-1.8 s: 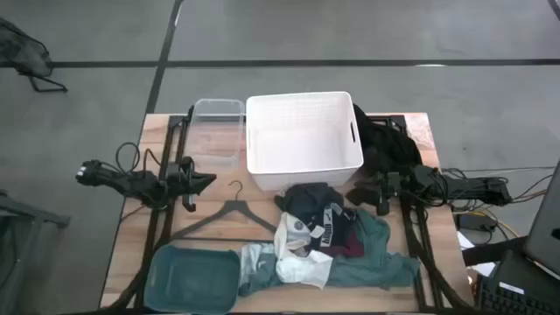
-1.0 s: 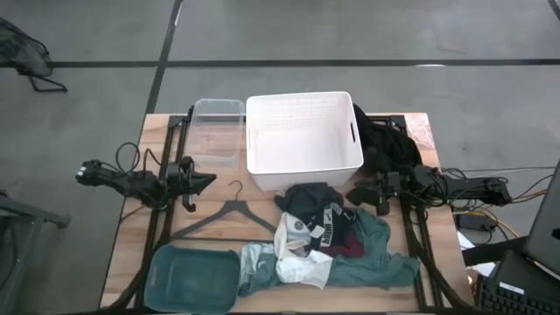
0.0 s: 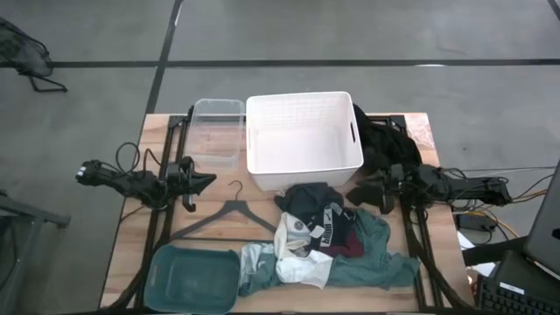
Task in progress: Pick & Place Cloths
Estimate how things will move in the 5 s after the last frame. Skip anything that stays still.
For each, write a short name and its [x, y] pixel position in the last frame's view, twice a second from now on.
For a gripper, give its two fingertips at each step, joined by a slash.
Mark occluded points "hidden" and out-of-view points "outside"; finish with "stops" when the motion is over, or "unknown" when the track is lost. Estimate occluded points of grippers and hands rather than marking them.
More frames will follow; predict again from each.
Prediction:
black garment: [383, 152] [382, 155] [382, 157] [383, 163] [385, 169] [385, 175] [387, 176] stops
robot's right gripper: [356, 181]/[356, 181] [371, 181]/[371, 181] [369, 191]/[369, 191] [377, 172]/[377, 172] [365, 155]/[365, 155] [384, 212]/[384, 212] [383, 212]/[383, 212] [359, 209]/[359, 209] [381, 174]/[381, 174] [378, 165]/[384, 159] [380, 172]/[389, 160]

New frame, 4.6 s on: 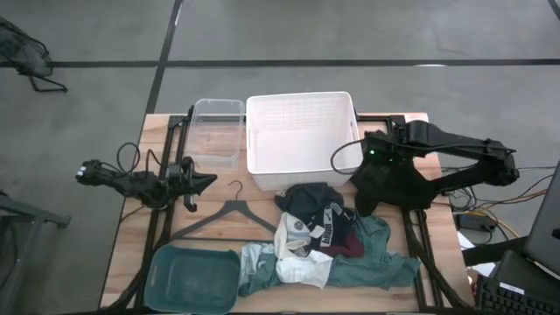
black garment: [390, 178] [390, 178] [390, 178] [390, 177] [390, 177] [390, 176] [390, 143] [381, 113] [357, 98] [329, 100] [317, 125]
robot's right gripper: [378, 165]/[385, 157] [382, 172]/[391, 159] [382, 154]/[392, 146] [389, 157]/[402, 150] [396, 167]/[403, 162] [395, 159]/[395, 159] [396, 112]/[396, 112] [405, 63]/[405, 63] [385, 31]/[385, 31] [336, 36]/[336, 36] [313, 93]/[313, 93]

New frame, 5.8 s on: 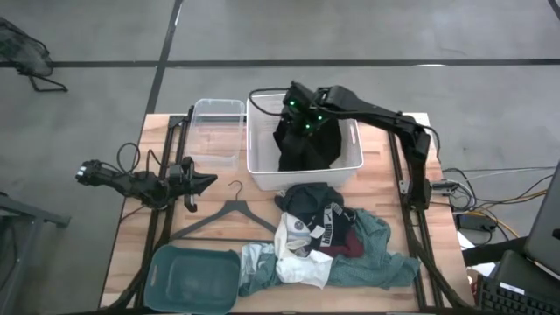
robot's right gripper: [290, 138]/[290, 138] [299, 147]/[301, 143] [301, 139]/[308, 127] [306, 158]/[311, 140] [312, 205]/[311, 186] [330, 235]/[330, 217] [344, 250]/[344, 234] [329, 274]/[327, 258] [324, 277]/[322, 263] [318, 270]/[316, 257] [321, 266]/[319, 254]

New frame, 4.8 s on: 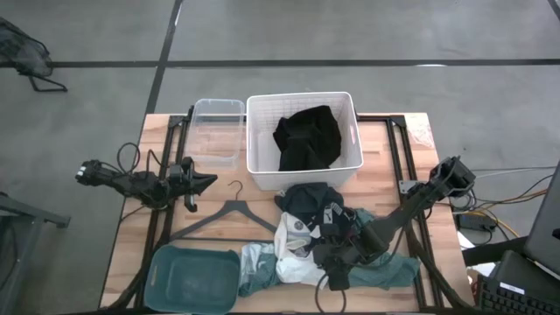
teal checked shirt: [337, 260] [337, 260] [337, 260] [337, 260] [337, 260] [337, 260] [335, 258] [326, 248] [326, 220] [334, 179] [337, 149]
white cloth: [304, 267] [304, 267] [304, 267] [304, 267] [304, 267] [304, 267] [304, 267] [304, 259] [295, 253] [278, 249] [265, 246]
maroon cloth: [343, 243] [343, 243] [343, 243] [343, 243] [343, 243] [343, 243] [343, 242] [334, 227] [334, 226] [340, 233] [345, 239]
robot's right gripper: [318, 268]/[316, 257] [332, 258]/[331, 246] [350, 266]/[350, 256] [378, 284]/[380, 269] [379, 272]/[382, 252] [374, 269]/[374, 256] [373, 254]/[373, 253] [367, 233]/[367, 231] [370, 194]/[371, 192] [384, 128]/[385, 126] [372, 80]/[374, 78]

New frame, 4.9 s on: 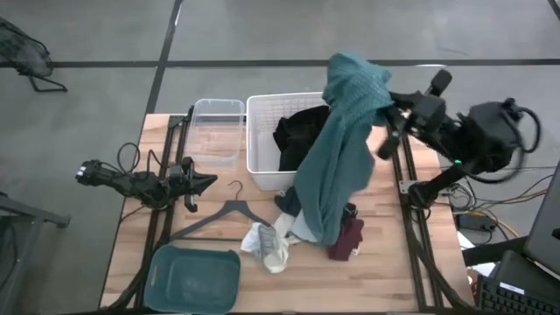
teal checked shirt: [339, 147] [329, 158] [319, 169] [315, 173] [314, 174] [313, 174] [313, 174] [313, 174] [313, 174] [310, 173] [303, 169]
robot's right gripper: [374, 91]/[375, 89] [345, 60]/[347, 59] [301, 107]/[302, 105] [295, 137]/[296, 134] [305, 132]/[308, 118] [329, 163]/[332, 144] [343, 199]/[348, 185] [333, 203]/[339, 189] [329, 201]/[333, 193] [318, 196]/[318, 196] [316, 148]/[316, 148]

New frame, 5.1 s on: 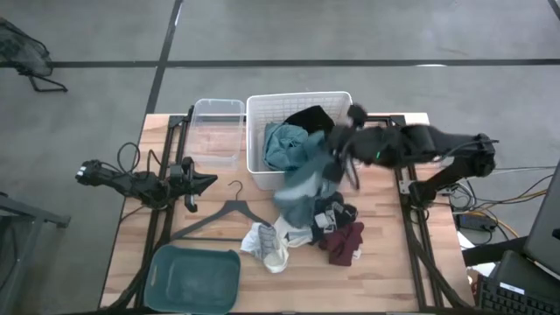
teal checked shirt: [301, 168] [299, 162] [297, 157] [297, 159] [297, 159] [297, 158] [297, 158] [297, 158] [295, 156] [293, 147] [297, 135]
robot's right gripper: [317, 134]/[317, 134] [328, 71]/[328, 71] [296, 119]/[296, 119] [295, 141]/[295, 138] [307, 144]/[309, 129] [319, 189]/[316, 175] [323, 187]/[319, 175] [315, 184]/[313, 176] [307, 178]/[307, 178] [315, 123]/[315, 123] [321, 93]/[321, 93]

